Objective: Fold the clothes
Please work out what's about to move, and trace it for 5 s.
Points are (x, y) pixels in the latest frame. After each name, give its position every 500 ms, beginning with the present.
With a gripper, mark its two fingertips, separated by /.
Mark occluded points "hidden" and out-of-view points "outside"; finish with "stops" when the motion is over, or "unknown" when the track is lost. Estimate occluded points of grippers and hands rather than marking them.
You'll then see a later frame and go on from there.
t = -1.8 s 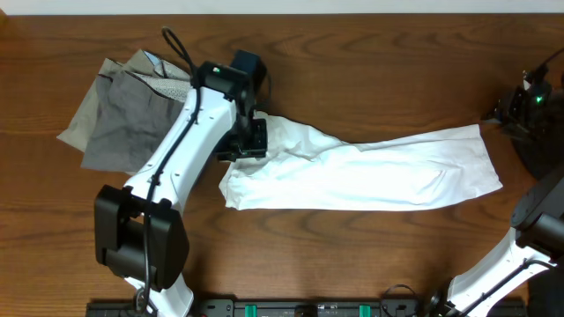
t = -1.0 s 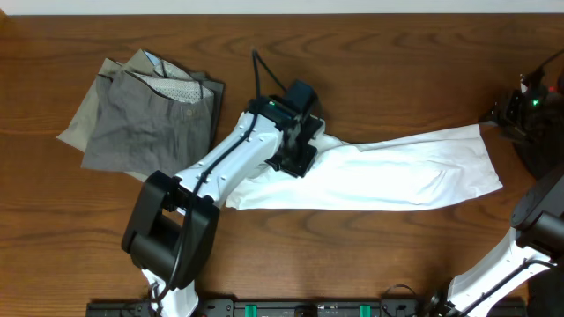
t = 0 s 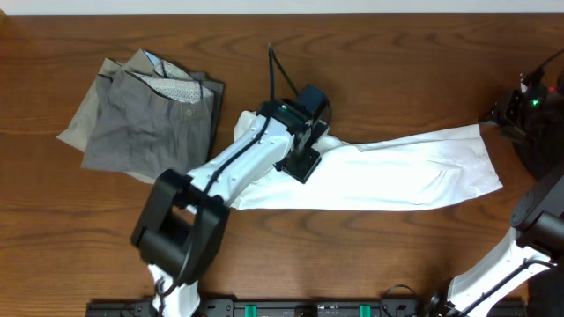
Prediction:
robot's left gripper: (288, 163)/(306, 175) (297, 190)/(311, 200) (254, 150)/(278, 159) (262, 147)/(279, 149) (254, 142)/(255, 142) (237, 138)/(254, 139) (239, 138)/(256, 139) (245, 138)/(260, 138) (253, 139)/(256, 139) (261, 136)/(267, 136) (231, 126)/(231, 126)
robot's right gripper: (480, 119)/(497, 132) (480, 119)/(498, 131) (477, 120)/(495, 133) (467, 129)/(483, 141) (467, 128)/(483, 141) (468, 128)/(485, 140) (470, 143)/(488, 155) (473, 159)/(479, 164) (492, 175)/(492, 175) stops

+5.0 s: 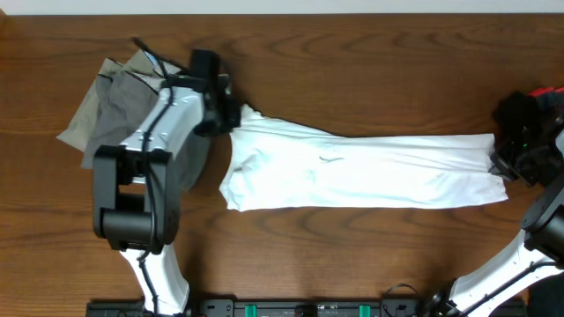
white garment: (356, 168) (351, 168) (350, 168) (350, 168) (350, 168) (350, 168) (371, 165) (390, 161) (368, 161) (362, 162) (360, 162)
robot's left gripper: (231, 126)/(231, 126) (223, 125)/(242, 121) (209, 109)/(233, 105) (199, 108)/(226, 107) (199, 116)/(226, 116) stops
robot's right gripper: (493, 171)/(493, 171) (490, 159)/(506, 173) (476, 155)/(490, 166) (470, 162)/(483, 171) (482, 157)/(506, 166) (475, 160)/(487, 165) (487, 160)/(487, 160) (514, 129)/(514, 129) (414, 137)/(414, 137) (367, 154)/(375, 154) (399, 149)/(399, 149)

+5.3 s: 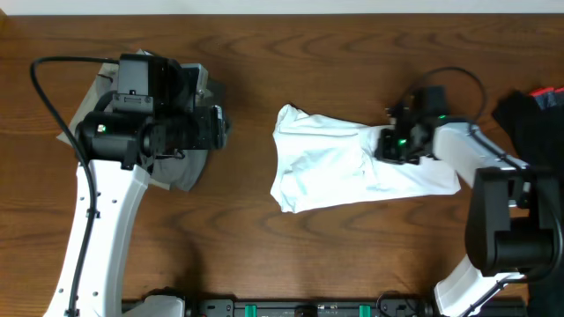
white garment: (360, 162) (352, 159) (352, 159) (353, 159) (328, 171) (312, 174) (303, 171) (293, 168) (293, 168) (293, 168) (299, 165)
robot's left gripper: (202, 124)/(231, 124) (236, 144)/(263, 144) (251, 163)/(277, 159) (287, 164)/(307, 164) (284, 179)/(285, 179) (236, 152)/(237, 152) (295, 158)/(296, 159) (315, 177)/(346, 194) (240, 114)/(279, 124) (165, 98)/(188, 95) (167, 99)/(190, 96)
robot's right gripper: (371, 154)/(371, 154) (377, 126)/(388, 128) (432, 125)/(449, 132) (433, 125)/(449, 132) (433, 126)/(448, 133) (433, 126)/(448, 133) (432, 127)/(446, 133) (429, 127)/(443, 133) (372, 132)/(388, 131) (289, 170)/(303, 159) (318, 150)/(318, 150)

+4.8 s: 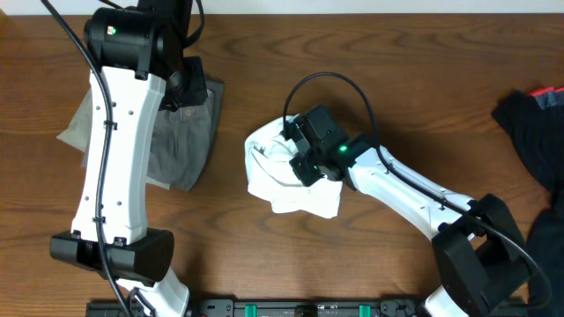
white garment: (293, 168) (308, 161) (320, 156) (320, 156) (321, 155) (325, 153) stops
robot's right gripper: (301, 162)/(302, 162) (350, 132)/(350, 132) (338, 139)/(351, 135) (319, 158)/(335, 153) (308, 151)/(311, 151) (352, 121)/(352, 121) (382, 107)/(387, 107) (368, 150)/(383, 151) (325, 174)/(343, 171) (320, 184)/(335, 180) (332, 180)/(332, 180)

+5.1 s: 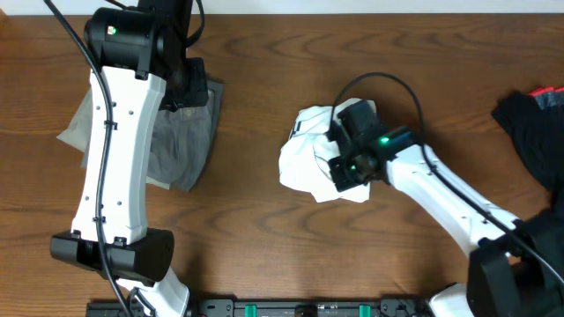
white garment: (329, 151) (329, 151) (329, 151) (337, 153) (341, 155) (345, 158) (345, 158) (345, 158) (343, 161) (339, 167) (332, 174)
robot's left gripper: (169, 98)/(193, 96) (169, 98)/(193, 96) (169, 98)/(193, 96) (169, 98)/(193, 96) (204, 105)/(227, 105) (267, 147)/(288, 151) (303, 186)/(326, 189) (297, 194)/(310, 195) (300, 194)/(301, 194) (290, 203)/(291, 203) (264, 206)/(283, 209)
robot's right gripper: (338, 177)/(338, 177) (326, 177)/(340, 170) (329, 184)/(329, 184) (376, 174)/(376, 174) (388, 172)/(388, 172) (387, 199)/(389, 199) (367, 187)/(381, 187) (364, 187)/(377, 186) (355, 194)/(358, 193) (378, 189)/(378, 189) (373, 185)/(382, 185)

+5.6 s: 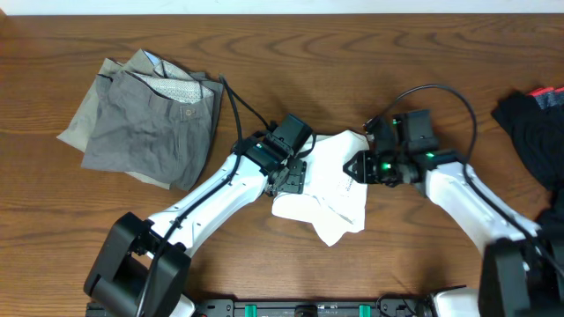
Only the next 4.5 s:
white garment: (324, 182) (326, 182) (329, 182) (333, 180) (337, 178) (341, 175) (341, 175) (342, 175) (345, 175) (346, 175)
robot's left gripper: (267, 173)/(297, 179) (265, 182)/(294, 189) (271, 184)/(289, 189) (275, 185)/(285, 188) (272, 184)/(288, 188) (270, 184)/(297, 190) (260, 176)/(288, 182) (283, 180)/(309, 187) (299, 198)/(306, 201) (299, 198)/(306, 201)
robot's right gripper: (344, 169)/(349, 170) (349, 175)/(356, 175) (344, 165)/(353, 166) (358, 149)/(358, 149) (367, 138)/(368, 138) (345, 173)/(351, 175) (344, 183)/(350, 183) (342, 186)/(342, 186) (355, 194)/(358, 194) (350, 204)/(354, 204)

